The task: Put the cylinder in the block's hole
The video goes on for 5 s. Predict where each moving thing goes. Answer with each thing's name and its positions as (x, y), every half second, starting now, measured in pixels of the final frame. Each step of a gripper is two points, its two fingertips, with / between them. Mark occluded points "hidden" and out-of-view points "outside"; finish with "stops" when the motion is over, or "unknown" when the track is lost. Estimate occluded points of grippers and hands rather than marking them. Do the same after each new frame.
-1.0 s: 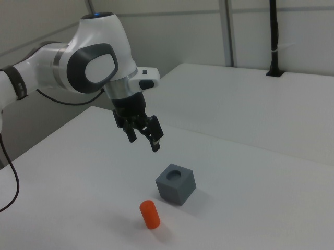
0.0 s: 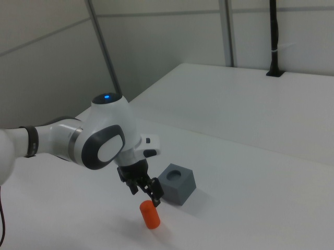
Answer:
orange cylinder: (150, 215) (150, 215) (151, 215) (147, 192) (151, 172) (163, 165) (169, 166) (172, 168) stops
gripper: (157, 204)/(137, 193) (159, 217)/(139, 206) (155, 217)/(144, 211) (149, 199)/(138, 193) (157, 168)/(146, 163) (170, 163)/(158, 159) (176, 167)/(164, 163) (179, 168)/(164, 163) (174, 152)/(153, 145) (151, 139)/(129, 132) (150, 146)/(128, 138)

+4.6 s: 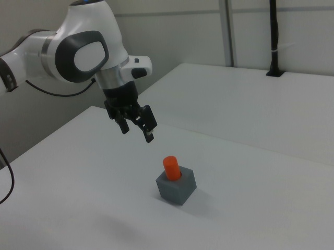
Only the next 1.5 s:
gripper: (150, 140)/(128, 133) (150, 147)/(128, 139) (151, 148)/(128, 140) (152, 148)/(130, 140)

